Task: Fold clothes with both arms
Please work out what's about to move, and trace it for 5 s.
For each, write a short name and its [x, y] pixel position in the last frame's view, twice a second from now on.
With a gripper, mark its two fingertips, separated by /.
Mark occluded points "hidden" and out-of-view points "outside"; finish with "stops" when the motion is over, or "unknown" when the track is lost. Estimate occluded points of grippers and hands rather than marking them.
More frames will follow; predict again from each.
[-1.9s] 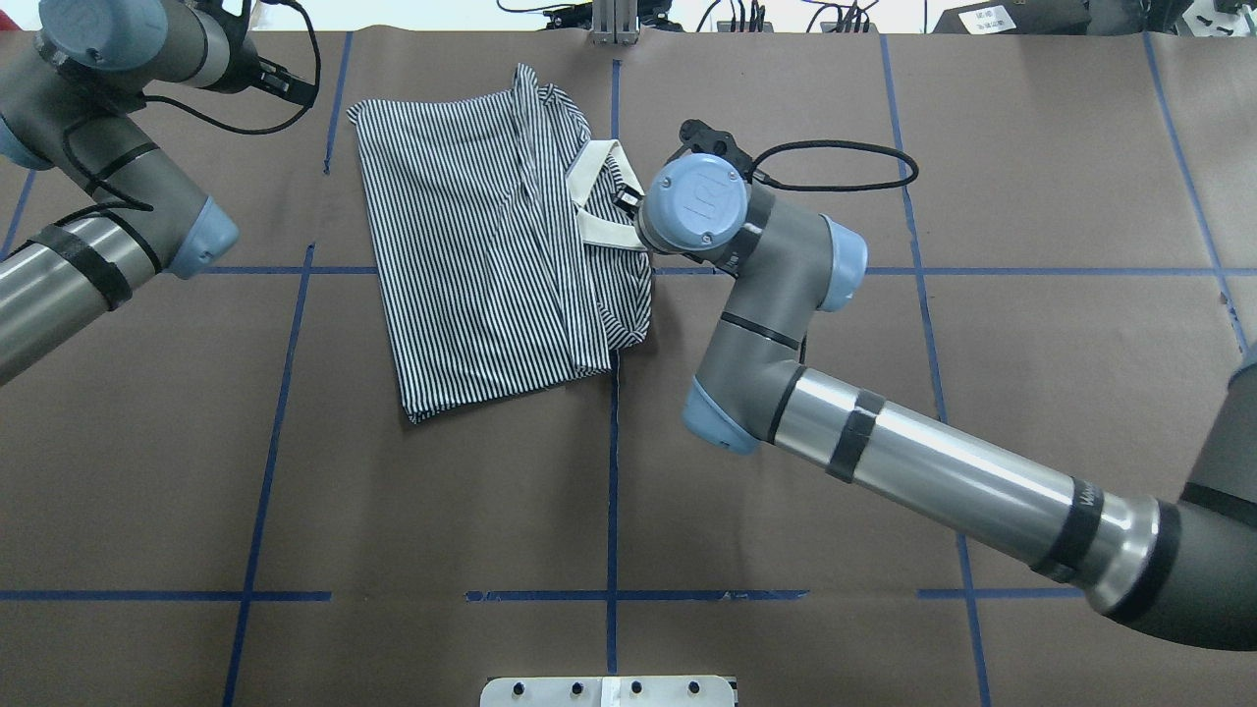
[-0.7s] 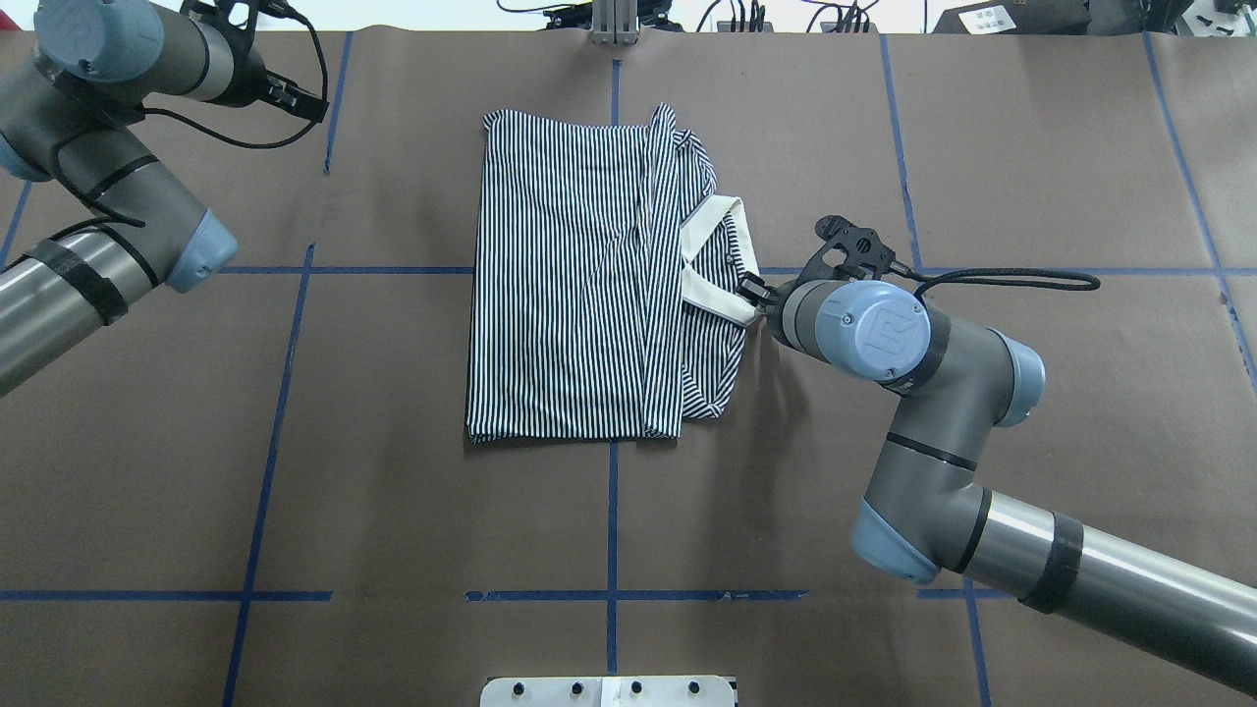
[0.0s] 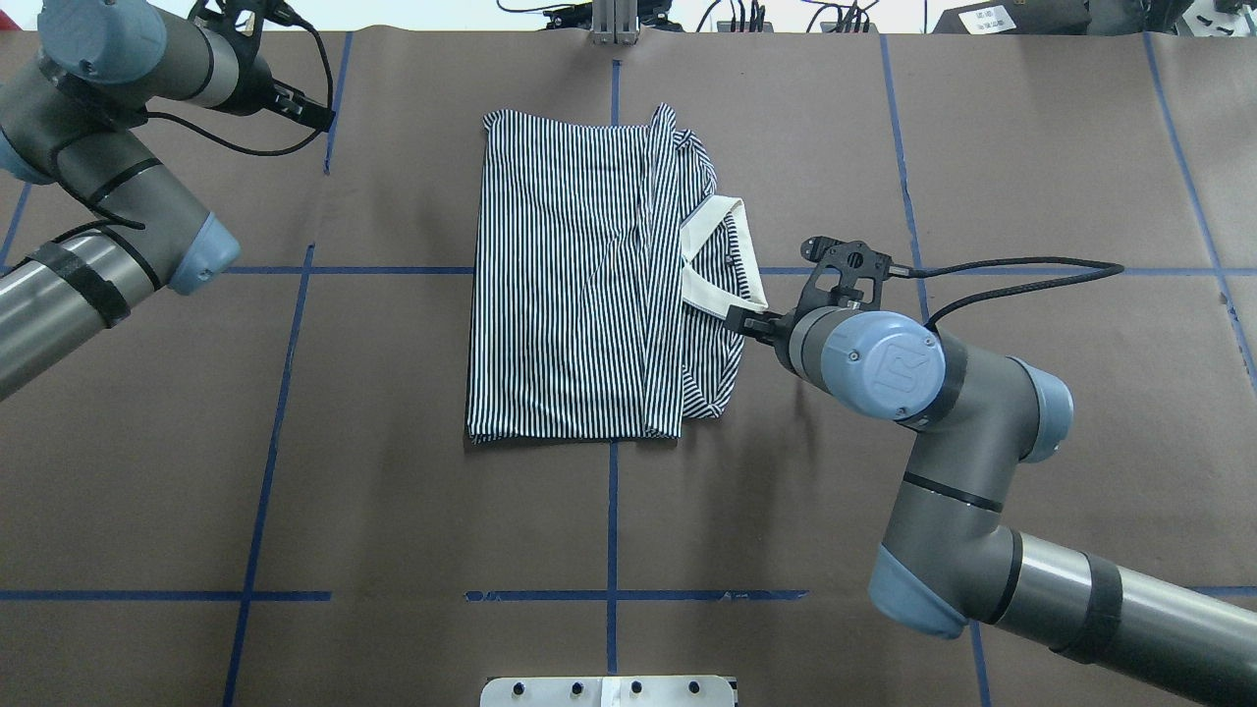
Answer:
robot's left gripper: [272, 87]/[332, 119] [297, 112]/[356, 138] [297, 119]/[356, 145] [298, 123]/[356, 150] [296, 125]/[354, 152] [296, 126]/[354, 153] [296, 126]/[355, 153] [298, 128]/[357, 155] [303, 132]/[361, 159] [320, 147]/[379, 171] [323, 147]/[381, 171]
robot's right gripper: [742, 321]/[810, 340] [653, 345]/[727, 354] [608, 371]/[673, 362] [632, 415]/[686, 389] [633, 423]/[673, 398] [643, 424]/[671, 404] [645, 422]/[667, 406] [650, 422]/[663, 412] [686, 425]/[686, 424] [722, 428]/[723, 428] [699, 422]/[739, 398]

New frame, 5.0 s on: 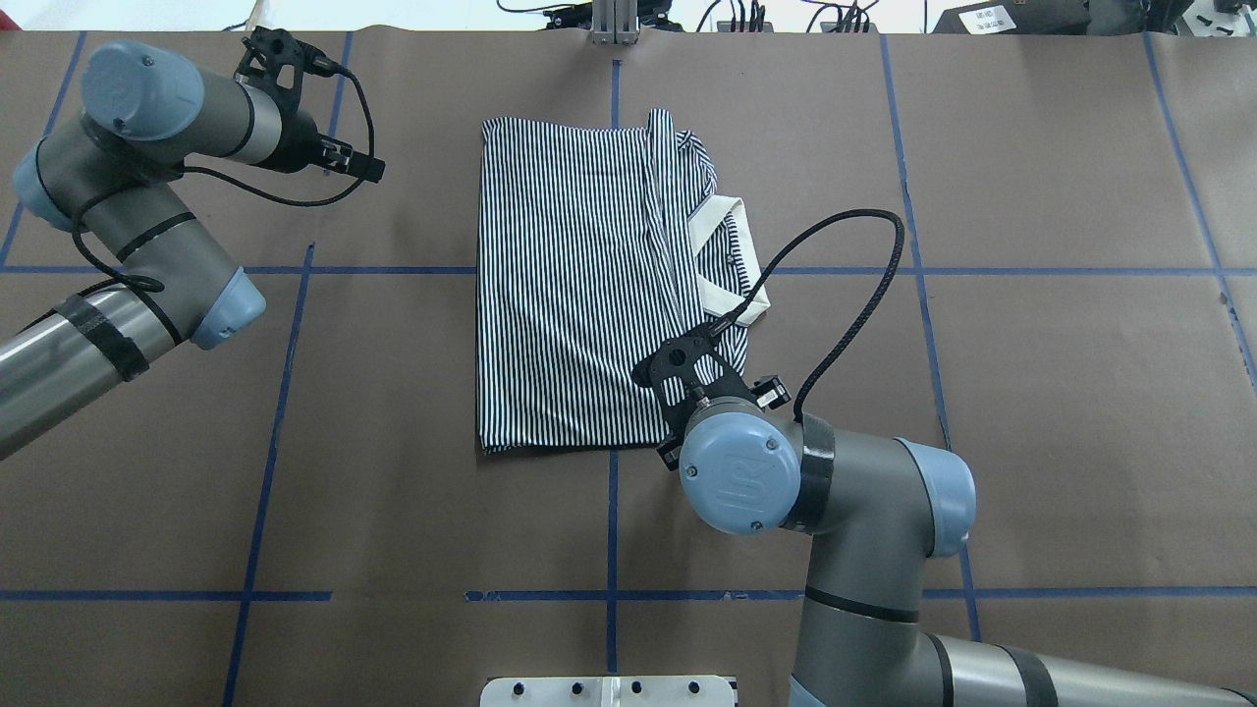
robot's right gripper: [700, 423]/[738, 399] [675, 404]/[745, 372] [669, 402]/[727, 376] [691, 409]/[726, 390] [706, 403]/[708, 401] [686, 387]/[687, 387] [701, 364]/[701, 364] [734, 409]/[737, 408] [706, 404]/[767, 386] [672, 341]/[744, 319] [675, 334]/[741, 312]

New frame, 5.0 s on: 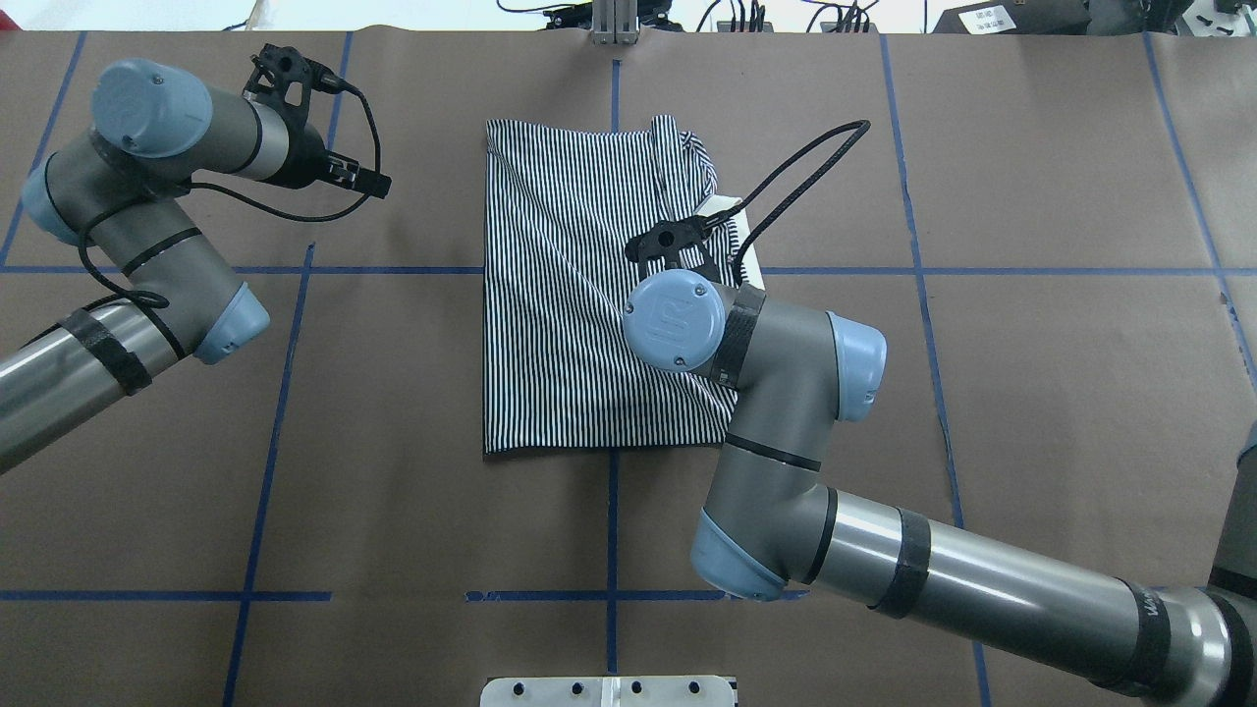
striped shirt with white collar: [613, 289] [613, 289] [620, 289] [642, 291] stops
robot's left gripper: [330, 163]/[387, 187] [330, 163]/[387, 187] [330, 162]/[387, 186] [330, 162]/[388, 186] [333, 161]/[391, 185] [378, 178]/[439, 187] [459, 296]/[523, 287] [530, 416]/[578, 394] [530, 455]/[574, 435] stops
robot's right gripper: [675, 334]/[741, 312] [681, 338]/[743, 315] [709, 326]/[769, 300] [777, 284]/[836, 252] [782, 248]/[846, 216] [767, 223]/[833, 212] [803, 240]/[863, 257] [836, 251]/[889, 280] stops

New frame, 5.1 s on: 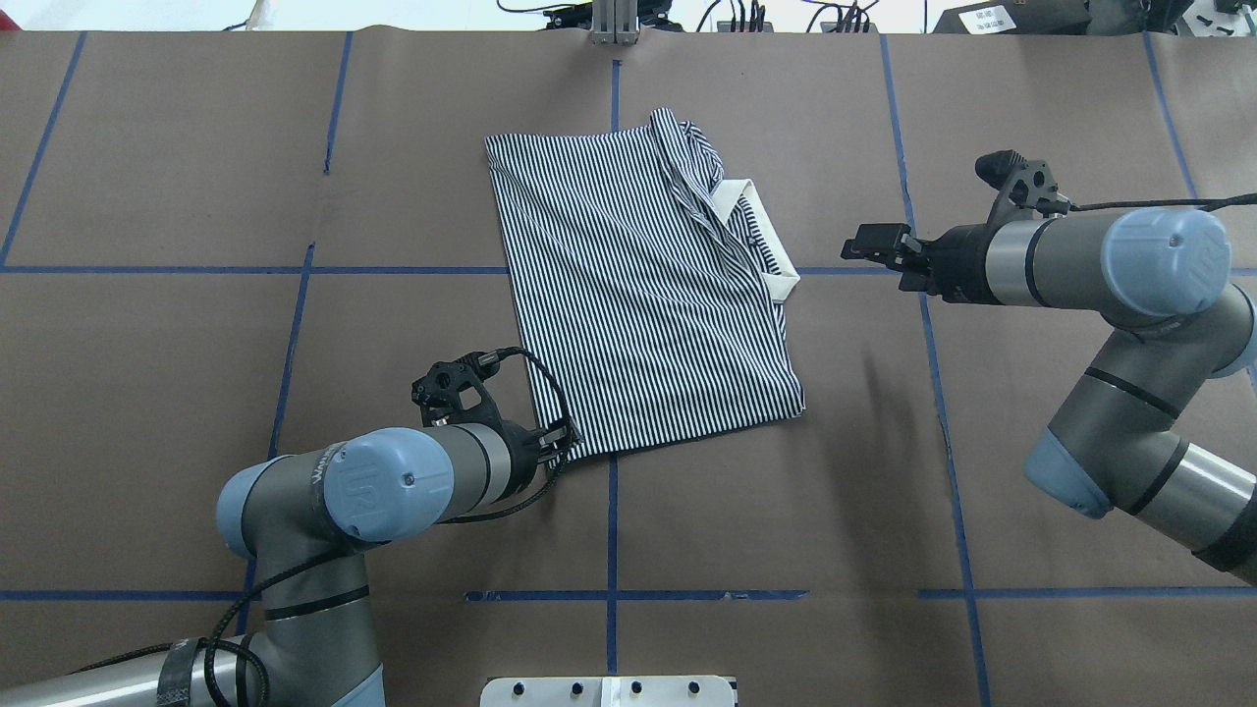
robot's left gripper: [537, 452]/[572, 436] [541, 451]/[577, 434] [545, 451]/[575, 437] [547, 451]/[573, 439] [561, 445]/[562, 445] [561, 445]/[561, 445] [558, 438]/[558, 438] [557, 426]/[557, 426] stops
robot's right gripper: [845, 251]/[898, 280] [847, 252]/[900, 281] [847, 252]/[900, 281] [850, 254]/[903, 284] [849, 256]/[903, 285] [827, 281]/[879, 311] [796, 333]/[846, 364] [757, 364]/[811, 392] [746, 378]/[796, 402] stops

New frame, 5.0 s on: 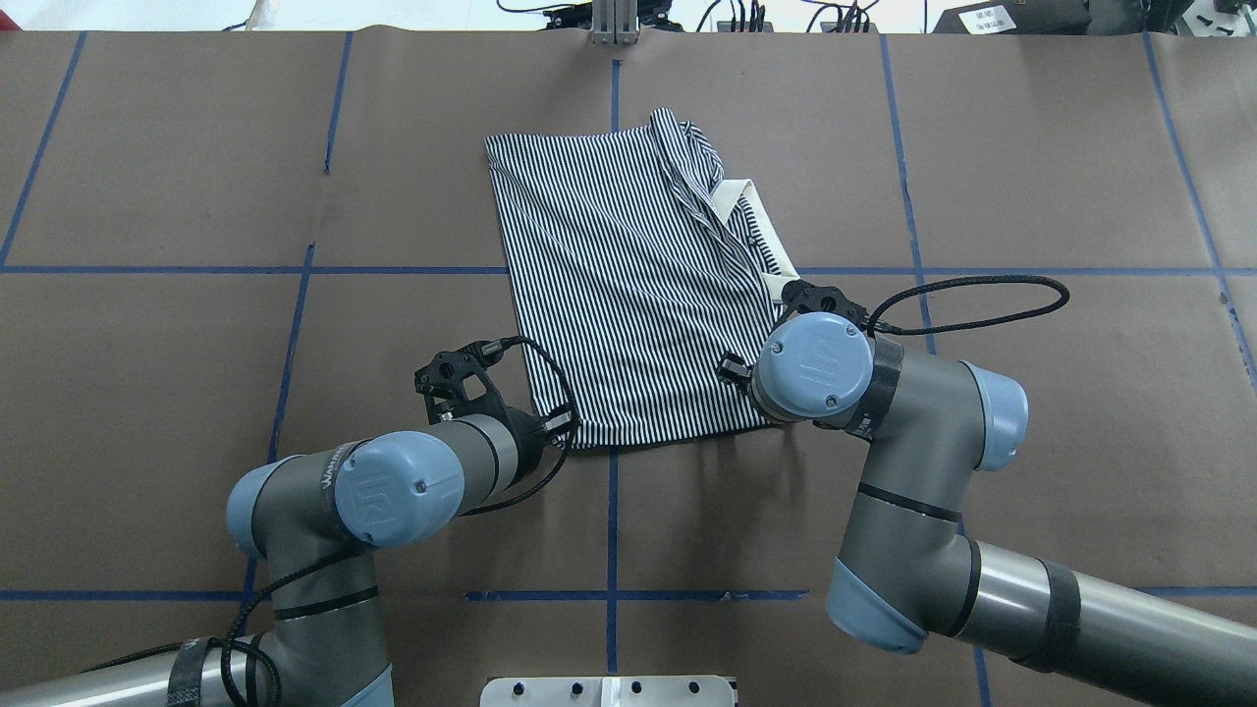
striped shirt with white collar: [642, 291] [642, 291] [642, 291] [641, 289] [639, 288] [638, 308] [637, 356] [635, 362] [633, 353] [631, 344] [631, 339]
robot's left gripper: [557, 422]/[558, 422] [558, 422]/[559, 422] [559, 422]/[559, 422] [559, 422]/[560, 422] [561, 422]/[561, 422] [566, 426]/[567, 426] [551, 456]/[552, 456] [528, 472]/[529, 472] [531, 357]/[532, 357] [537, 245]/[538, 244] [533, 232]/[534, 232]
robot's right gripper: [748, 387]/[795, 409] [744, 390]/[789, 411] [745, 397]/[788, 416] [753, 402]/[776, 413] [754, 401]/[757, 402] [741, 387]/[743, 388] [768, 416]/[770, 417] [778, 445]/[781, 446] [758, 413]/[761, 414] [722, 324]/[724, 325] [703, 269]/[705, 271]

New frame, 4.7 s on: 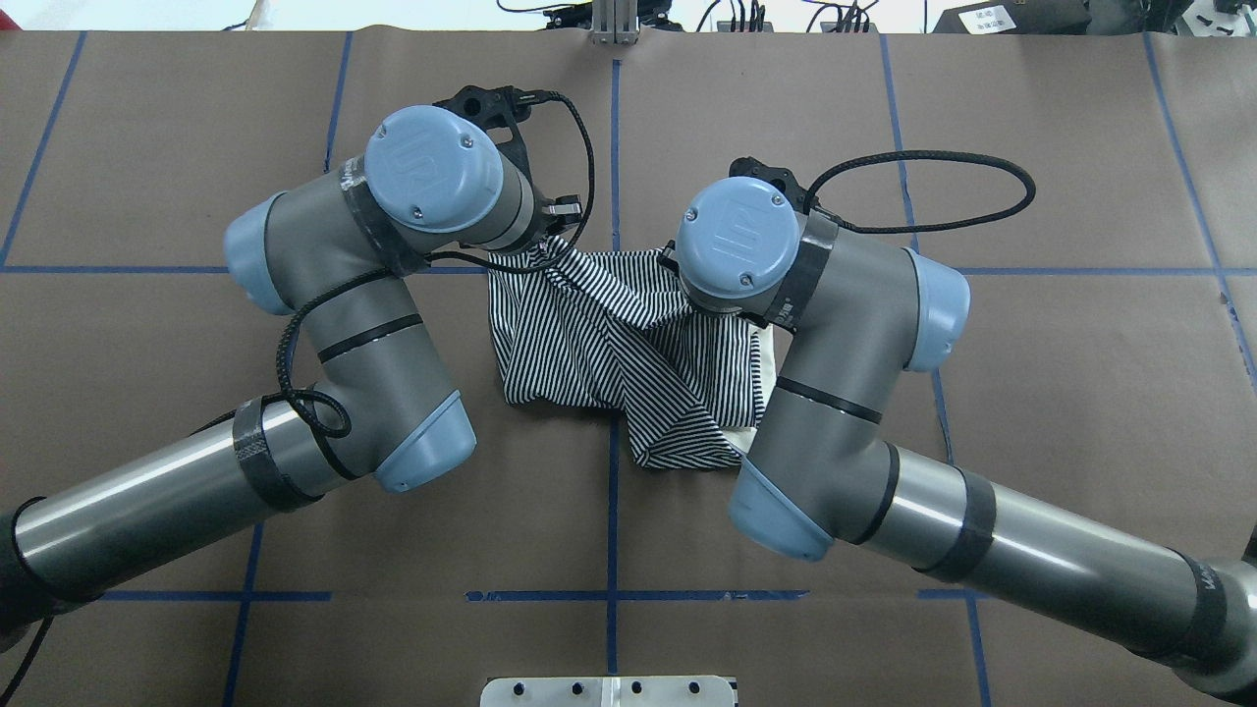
robot's left gripper: [538, 233]/[539, 233] [526, 238]/[527, 237] [517, 244]/[520, 244] [466, 230]/[522, 236] [431, 226]/[497, 237] stops
robot's right gripper: [711, 295]/[714, 297] [703, 261]/[705, 262] [708, 256]/[711, 258] [683, 226]/[728, 243] [670, 229]/[744, 248] [668, 340]/[744, 349] [686, 404]/[747, 408] [686, 398]/[753, 421] [715, 383]/[770, 424] [726, 397]/[772, 442] [728, 401]/[764, 439]

